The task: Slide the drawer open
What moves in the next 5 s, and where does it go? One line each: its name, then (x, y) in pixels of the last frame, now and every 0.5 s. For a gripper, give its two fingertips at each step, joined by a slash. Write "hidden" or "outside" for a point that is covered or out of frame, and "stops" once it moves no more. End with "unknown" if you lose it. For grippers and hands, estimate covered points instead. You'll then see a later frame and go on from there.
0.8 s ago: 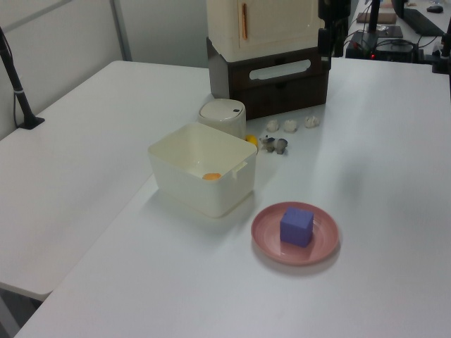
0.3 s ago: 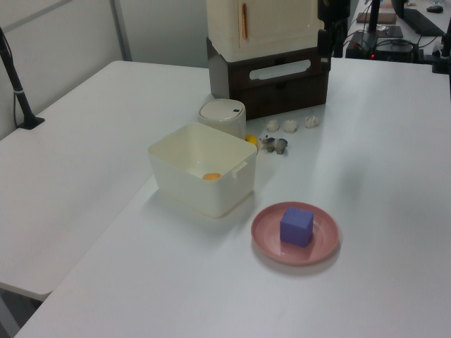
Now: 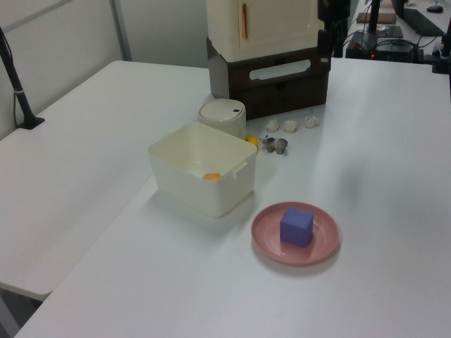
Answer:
dark brown drawer with white handle: (271, 64) (271, 64) (271, 64) (271, 64) (271, 64) (271, 64) (271, 64) (272, 65) (278, 76) (283, 85) (285, 89)
small cream lidded bin: (223, 125) (223, 125) (223, 125) (223, 125) (223, 125) (223, 125) (223, 125) (223, 125) (223, 125) (217, 131) (216, 132)
gripper: (338, 57)/(326, 69) (337, 58)/(326, 70) (328, 65)/(317, 78) (309, 64)/(301, 78) (300, 33)/(297, 52) (287, 64)/(286, 83) (288, 63)/(286, 80) (284, 74)/(284, 79) (288, 83)/(289, 87) (294, 101)/(295, 106) (294, 87)/(292, 106)

